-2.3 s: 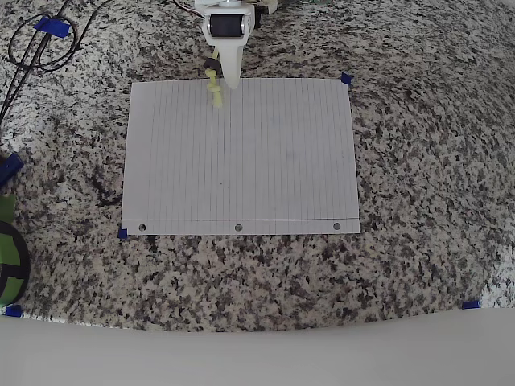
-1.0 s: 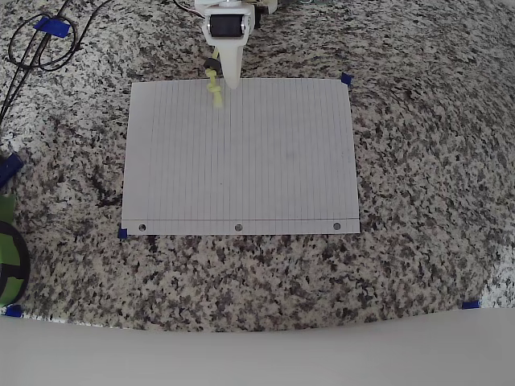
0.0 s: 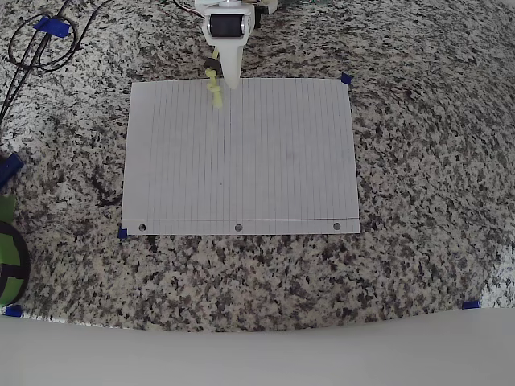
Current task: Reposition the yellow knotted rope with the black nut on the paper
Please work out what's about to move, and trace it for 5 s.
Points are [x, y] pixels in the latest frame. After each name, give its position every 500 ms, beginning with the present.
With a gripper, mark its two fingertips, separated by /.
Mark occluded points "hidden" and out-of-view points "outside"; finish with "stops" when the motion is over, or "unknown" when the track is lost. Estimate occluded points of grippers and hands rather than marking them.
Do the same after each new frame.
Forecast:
white robot gripper: [233, 88]/[233, 86] [231, 87]/[231, 85] [227, 87]/[228, 84] [215, 91]/[222, 84] [203, 96]/[216, 85] [199, 97]/[215, 85] [200, 97]/[217, 85] [201, 97]/[220, 85] [205, 98]/[222, 85] [211, 98]/[226, 87] [209, 101]/[222, 91]

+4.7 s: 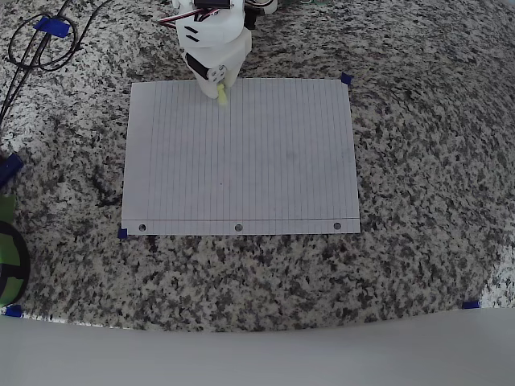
yellow knotted rope with black nut: [218, 70] [213, 73] [208, 76] [190, 85] [131, 96] [111, 102] [149, 108] [185, 113] [201, 110] [213, 109] [222, 109]
white robot gripper: [214, 98]/[227, 88] [206, 103]/[218, 94] [199, 108]/[210, 100] [165, 113]/[176, 107] [104, 94]/[115, 91] [100, 107]/[105, 103] [172, 109]/[166, 105] [236, 100]/[224, 99] [271, 93]/[253, 93] [304, 90]/[269, 93] [308, 90]/[282, 91]

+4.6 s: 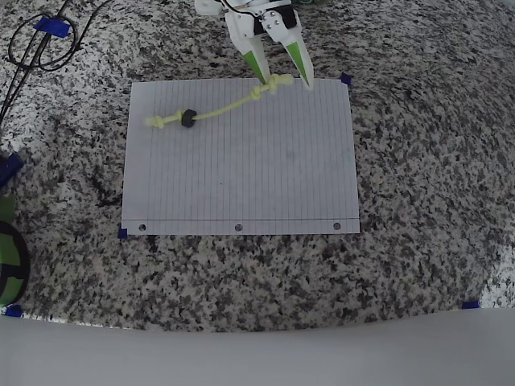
yellow knotted rope with black nut: [216, 109] [224, 109] [232, 109] [239, 118] stops
white robot gripper: [311, 89]/[273, 93] [307, 90]/[284, 91] [303, 91]/[295, 88] [312, 87]/[307, 86] [284, 94]/[276, 87] [246, 104]/[233, 88] [208, 113]/[191, 90] [195, 135]/[173, 115] [188, 141]/[170, 123] [183, 142]/[168, 126] [176, 136]/[168, 126]

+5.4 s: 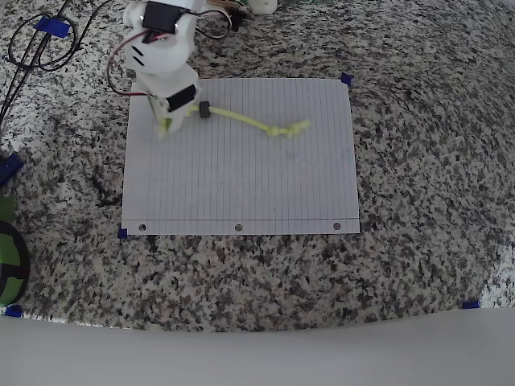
yellow knotted rope with black nut: [231, 118] [140, 121] [109, 84] [132, 82] [192, 103] [178, 101] [164, 98] [159, 97] [188, 99] [216, 102] [224, 101]
white robot gripper: [169, 133]/[162, 125] [80, 105]/[80, 99] [62, 64]/[56, 56] [108, 61]/[96, 55] [197, 83]/[179, 82] [179, 81]/[162, 80] [161, 80]/[145, 77] [159, 79]/[143, 77] [219, 82]/[202, 86] [279, 85]/[262, 95] [295, 83]/[279, 96]

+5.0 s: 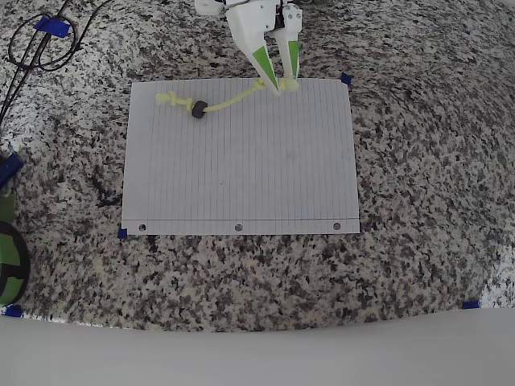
yellow knotted rope with black nut: [224, 101] [237, 117] [237, 117] [235, 117] stops
white robot gripper: [295, 83]/[279, 96] [314, 84]/[284, 93] [237, 75]/[231, 77] [220, 85]/[214, 86] [202, 95]/[196, 94] [184, 105]/[179, 102] [193, 91]/[189, 88] [202, 79]/[200, 76] [213, 78]/[211, 76] [223, 78]/[222, 76] [231, 78]/[231, 76]

